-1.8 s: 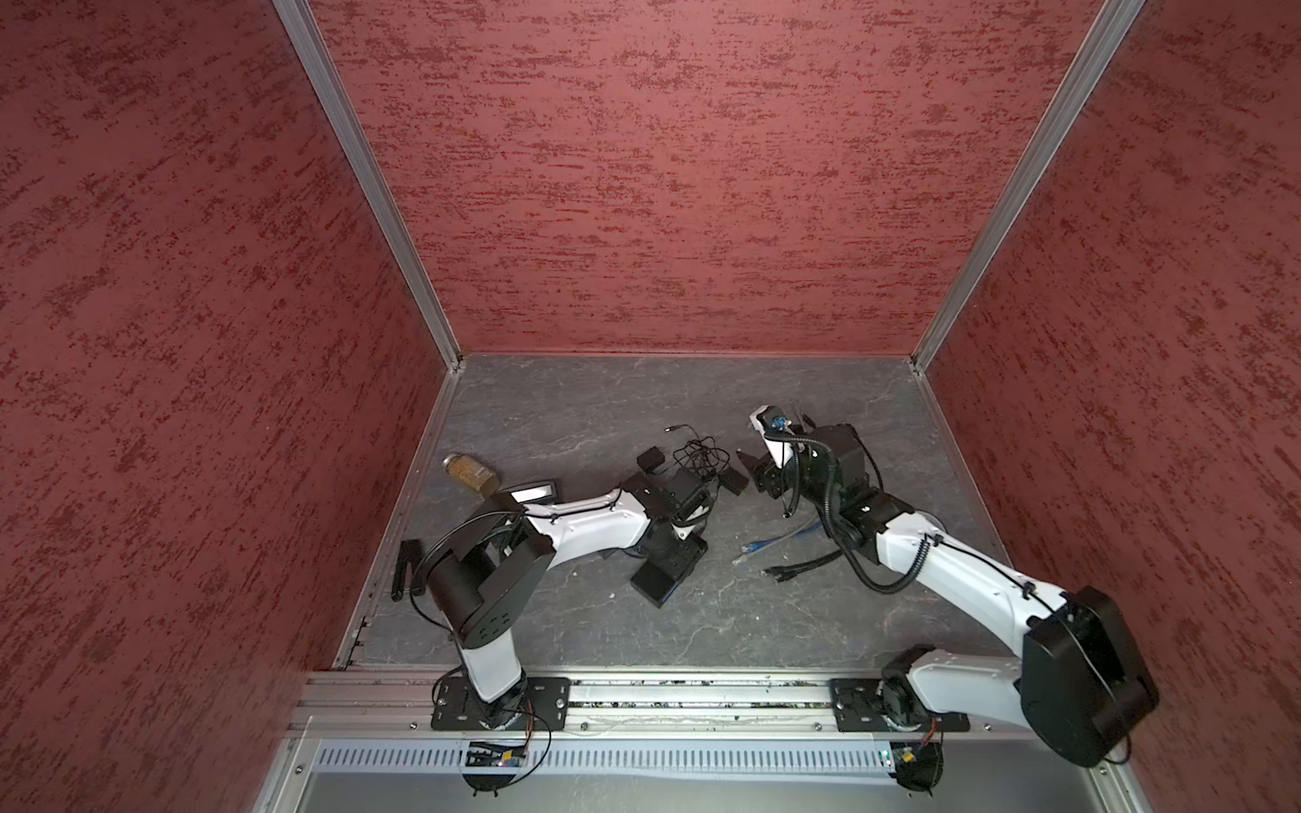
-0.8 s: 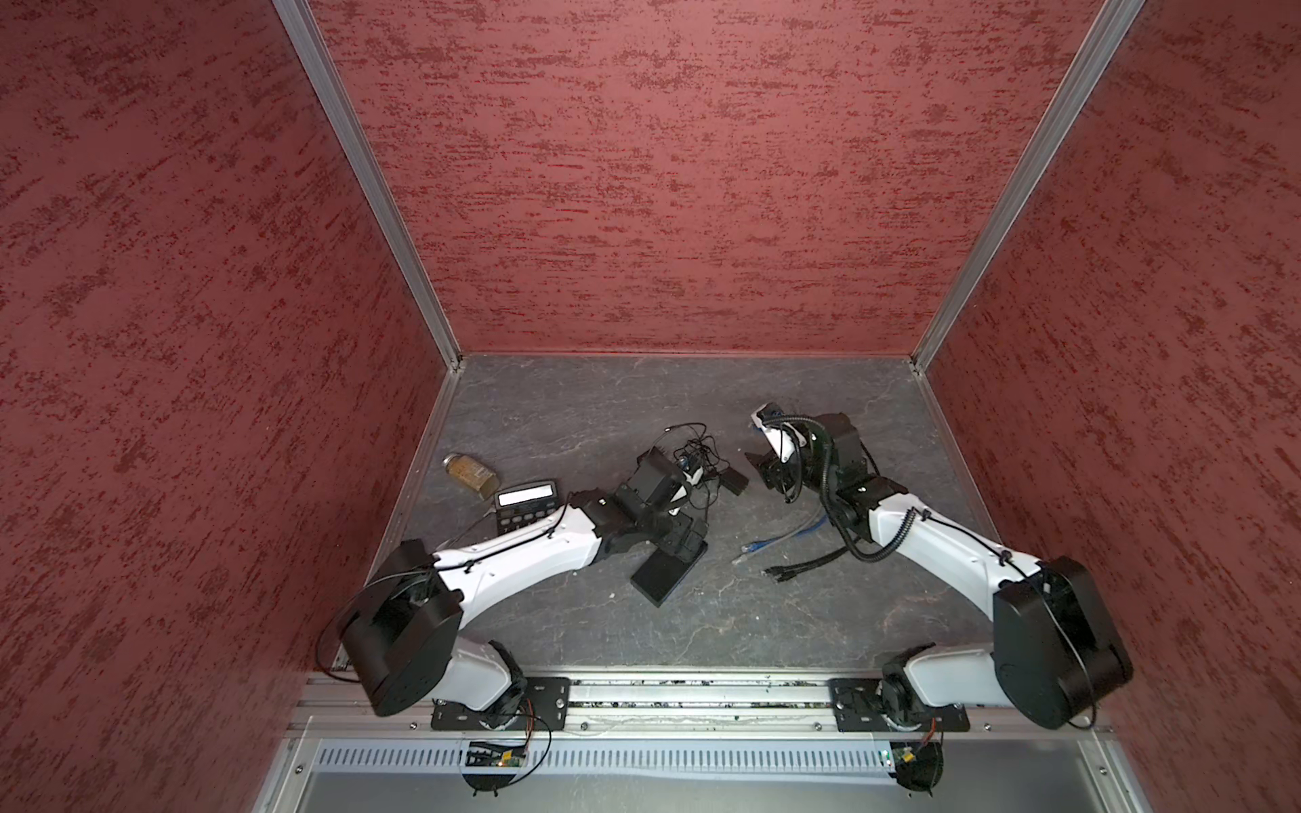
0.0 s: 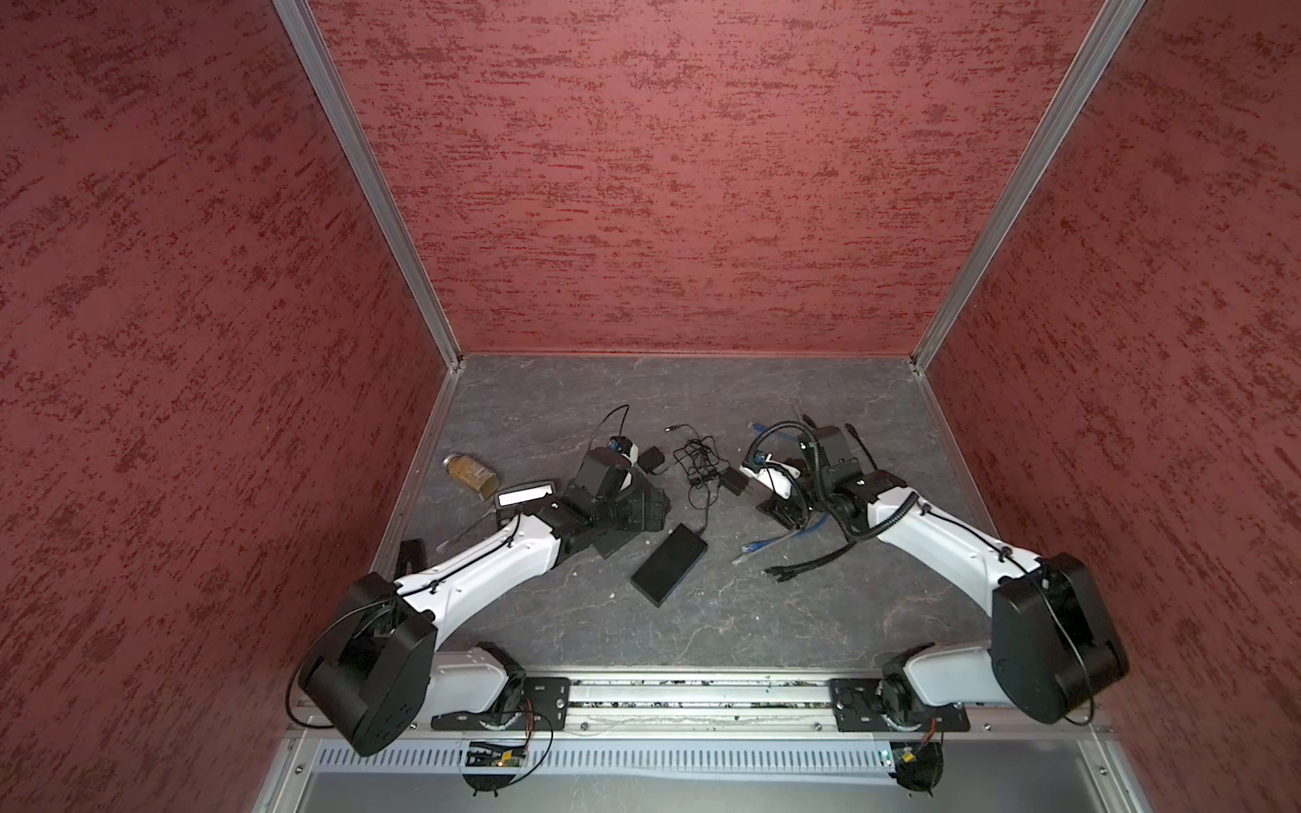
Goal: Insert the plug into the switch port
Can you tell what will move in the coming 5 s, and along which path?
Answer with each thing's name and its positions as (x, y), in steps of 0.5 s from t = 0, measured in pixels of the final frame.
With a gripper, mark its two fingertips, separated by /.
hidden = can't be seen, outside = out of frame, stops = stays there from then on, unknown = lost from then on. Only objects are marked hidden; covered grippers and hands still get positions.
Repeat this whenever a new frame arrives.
black network switch: (669, 563) (669, 563) (669, 563) (669, 563) (669, 563) (669, 563) (669, 563) (669, 563) (659, 551) (650, 541) (650, 541)
robot's left gripper: (621, 500)/(666, 503) (620, 506)/(665, 510) (623, 509)/(668, 513) (622, 511)/(667, 515) (622, 513)/(666, 518) (625, 528)/(669, 538) (641, 548)/(683, 571) (646, 563)/(688, 591) (631, 537)/(674, 553) (638, 521)/(680, 534) (629, 518)/(671, 522)
robot's right gripper: (758, 510)/(771, 481) (760, 551)/(765, 520) (756, 552)/(757, 531) (754, 558)/(754, 542) (752, 569)/(751, 555) (749, 564)/(749, 559) (740, 527)/(741, 522) (755, 496)/(757, 492) (752, 492)/(755, 488) (740, 494)/(742, 490) (721, 509)/(723, 504)

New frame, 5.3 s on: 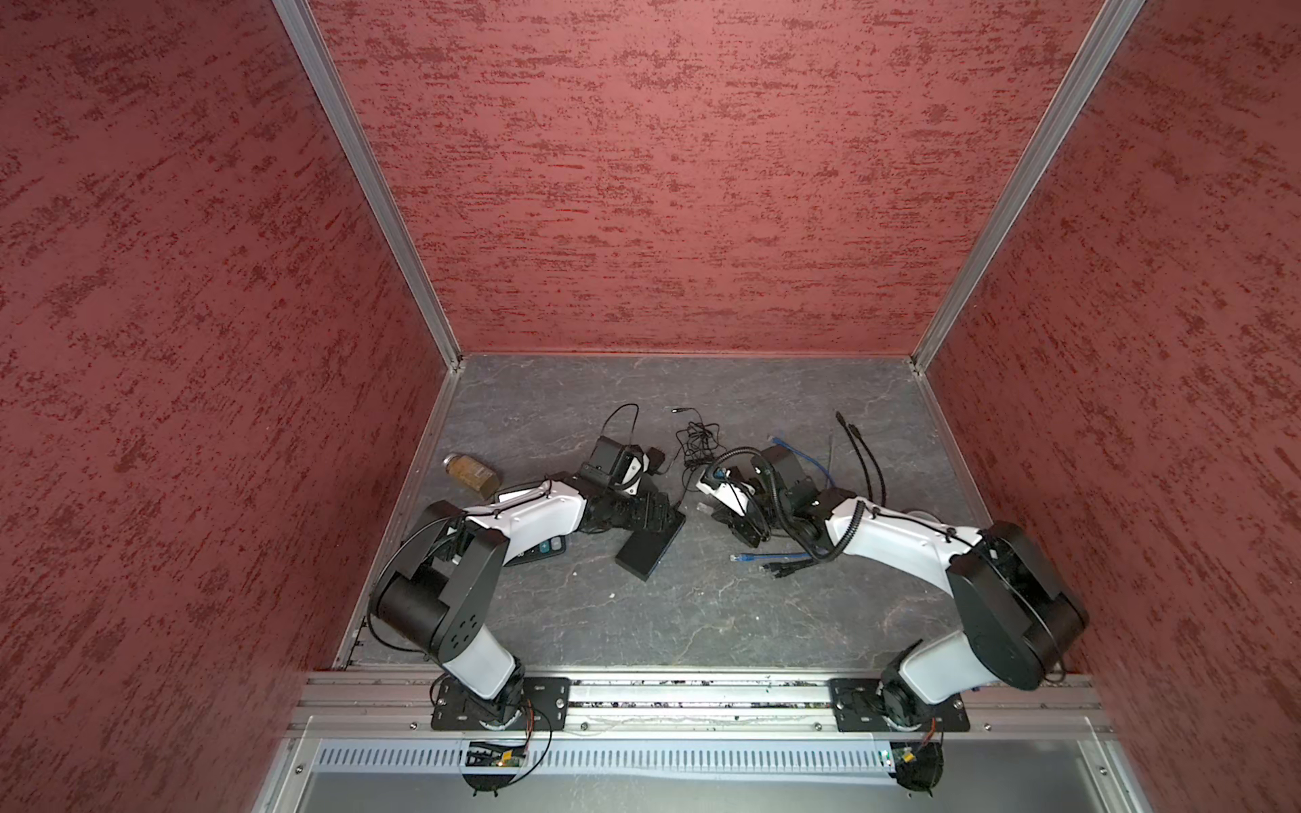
robot's left gripper: (630, 515)/(671, 517) (630, 516)/(670, 517) (629, 519)/(668, 517) (628, 516)/(665, 512) (640, 516)/(673, 513) (644, 511)/(669, 509) (645, 509)/(669, 507) (648, 507)/(671, 505) (652, 499)/(674, 500) stops
robot's right gripper: (714, 517)/(716, 512) (705, 538)/(707, 534) (695, 546)/(698, 541) (692, 544)/(694, 539) (686, 540)/(689, 535) (689, 538)/(691, 533) (688, 533)/(691, 529) (687, 531)/(690, 526) (685, 527)/(688, 522) stops

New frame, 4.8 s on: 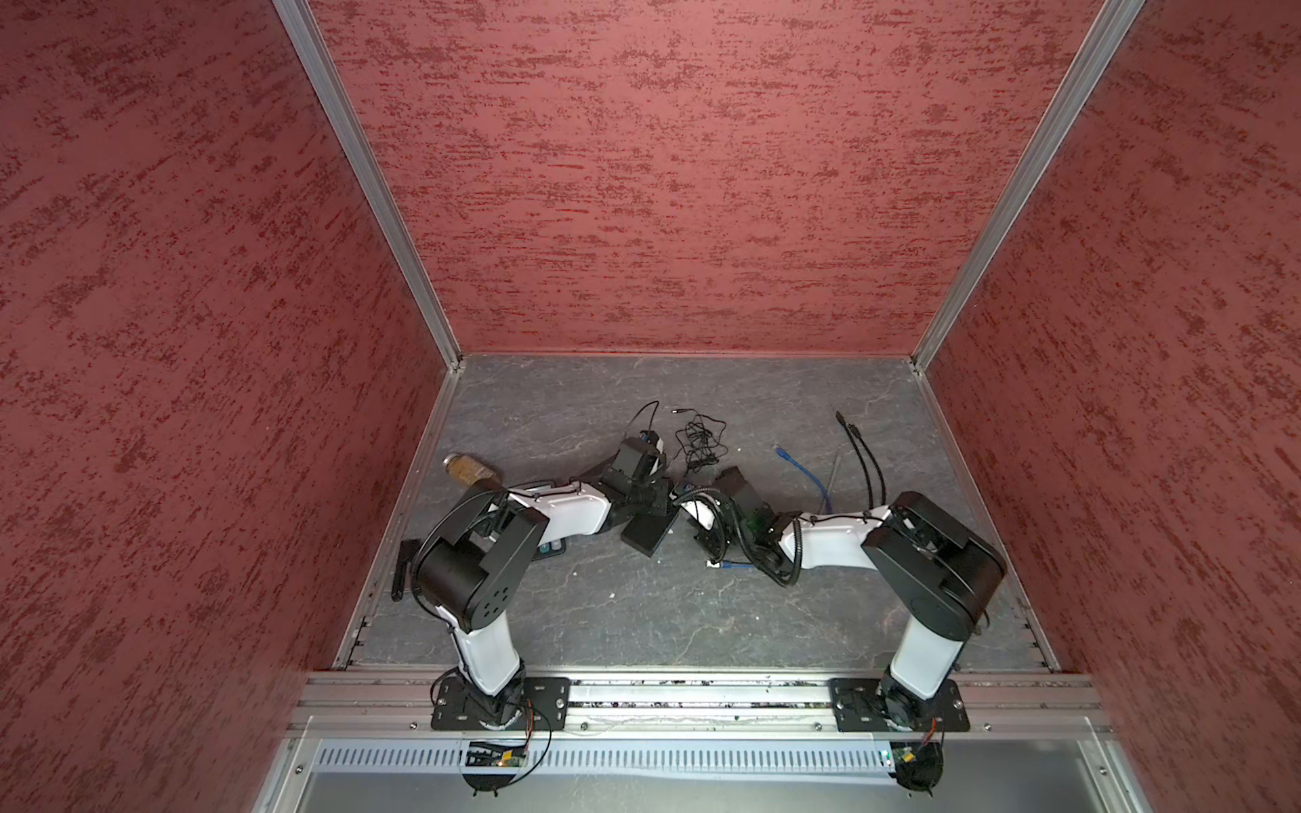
robot's left gripper: (656, 493)/(677, 496) (658, 489)/(679, 491) (659, 487)/(680, 489) (659, 485)/(680, 486) (660, 487)/(685, 491) (663, 493)/(692, 500) (664, 493)/(692, 501) (657, 486)/(687, 493) (661, 488)/(689, 496) (672, 494)/(699, 502) (677, 500)/(705, 509)
robot's right gripper: (687, 522)/(690, 518) (688, 516)/(690, 512) (687, 514)/(690, 510) (687, 511)/(689, 507) (690, 513)/(693, 509) (691, 520)/(694, 515) (690, 520)/(693, 515) (683, 507)/(686, 503) (687, 513)/(692, 507) (682, 535)/(692, 515) (699, 510)/(709, 490)

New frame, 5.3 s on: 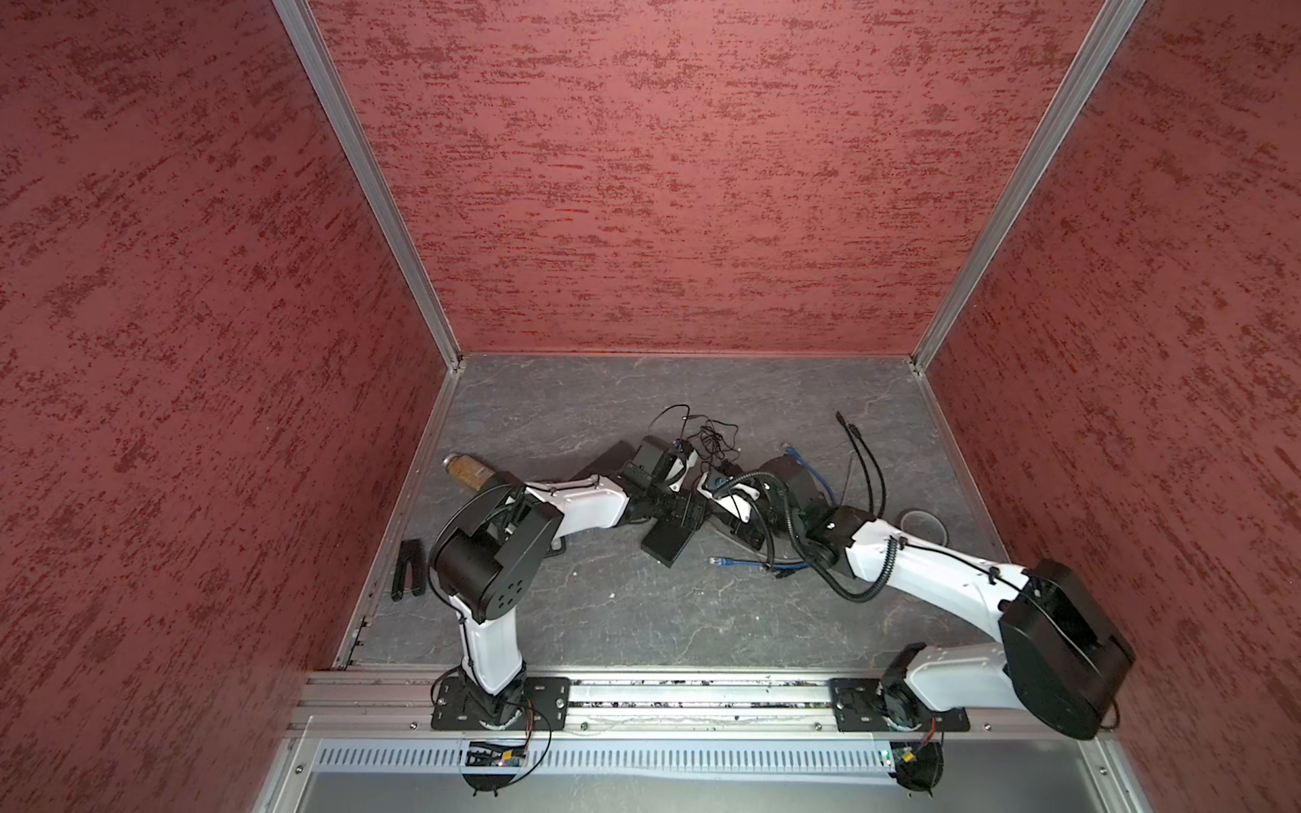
blue ethernet cable: (825, 528) (825, 528) (825, 528) (825, 528) (825, 528) (821, 526) (810, 523) (807, 527) stops
robot's left gripper: (674, 502)/(709, 514) (659, 499)/(699, 510) (638, 502)/(679, 507) stops
robot's right gripper: (713, 514)/(721, 497) (728, 556)/(729, 545) (732, 578)/(731, 569) (731, 574)/(731, 565) (731, 572)/(731, 557) (727, 565)/(727, 559) (714, 538)/(715, 533) (708, 540)/(711, 536) (710, 543)/(712, 538) (686, 528)/(688, 524) (698, 539)/(701, 534)

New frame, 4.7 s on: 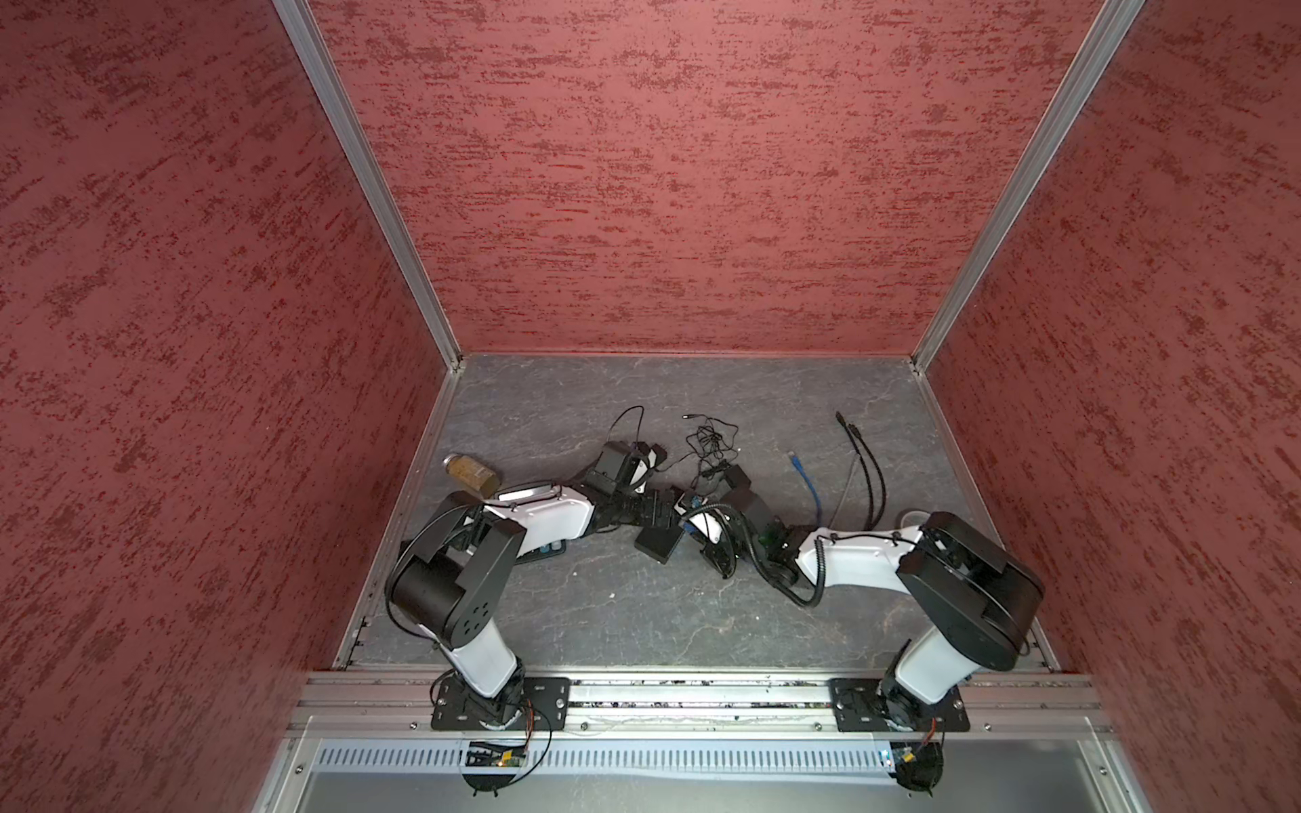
robot's right gripper: (693, 535)/(696, 531) (697, 540)/(700, 536) (700, 549)/(703, 545) (698, 549)/(701, 545) (696, 549)/(699, 545) (693, 547)/(696, 543) (691, 541)/(693, 537) (688, 534)/(691, 530) (685, 527)/(688, 522) (682, 520)/(685, 516) (680, 512)/(683, 508)

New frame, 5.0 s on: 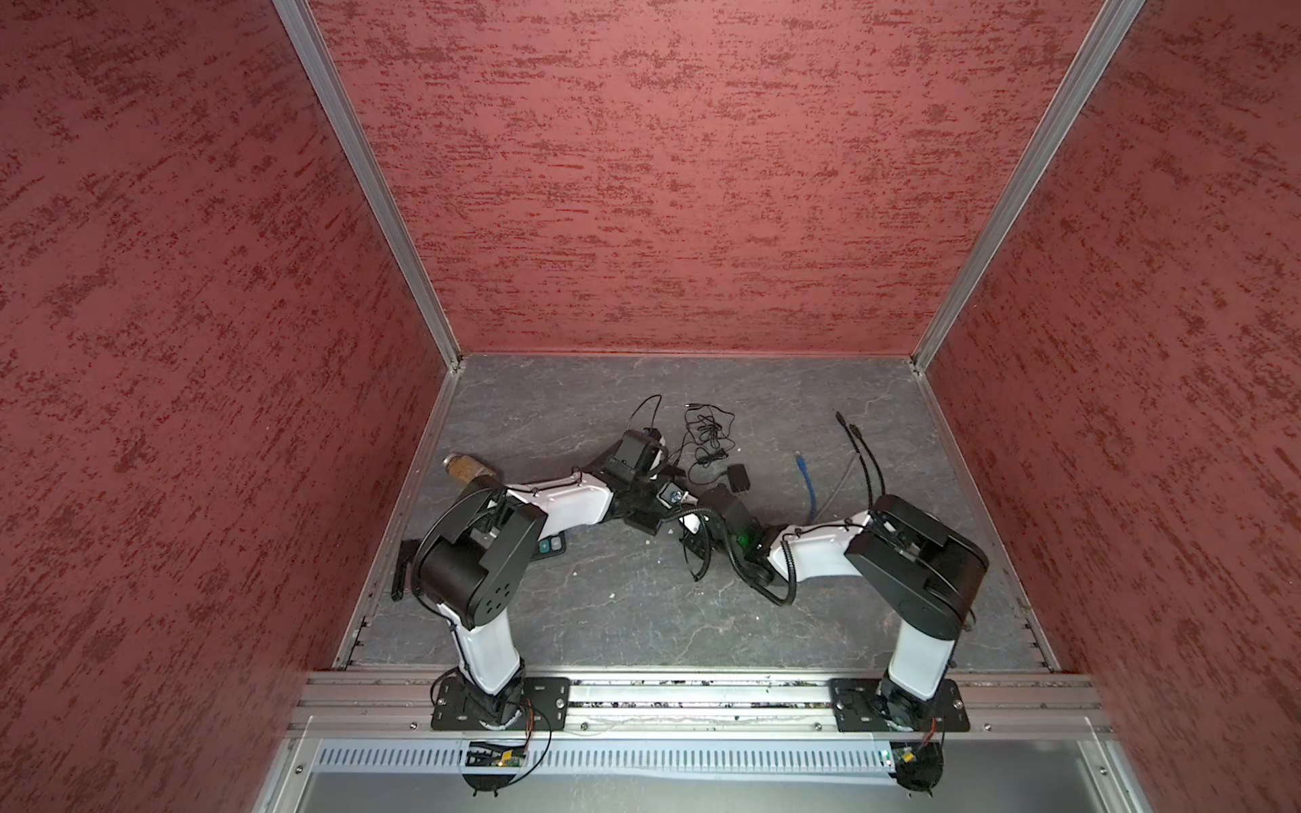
black network switch: (659, 500) (660, 474) (670, 453) (685, 435) (693, 419) (681, 435) (669, 417) (683, 431) (698, 451) stops
blue ethernet cable: (785, 522) (780, 514) (781, 504) (785, 494) (785, 486) (779, 484) (766, 465) (774, 472) (793, 485) (799, 491) (801, 493)
black power adapter with thin cord: (716, 447) (711, 440) (713, 430) (720, 419) (728, 406) (728, 409) (722, 404) (722, 404) (730, 408) stops
robot's left gripper: (646, 490)/(687, 495) (642, 469)/(684, 472) (636, 454)/(677, 453) (620, 453)/(661, 450) (614, 473)/(655, 469) (611, 485)/(652, 480) (608, 490)/(649, 485) stops
robot's right gripper: (680, 512)/(683, 508) (684, 487)/(688, 484) (693, 488)/(697, 484) (704, 455)/(708, 452) (713, 435)/(717, 432) (703, 452)/(705, 448) (692, 431)/(695, 427) (706, 444)/(709, 441) (726, 464)/(729, 461) (726, 476)/(732, 465) (720, 468)/(729, 454)

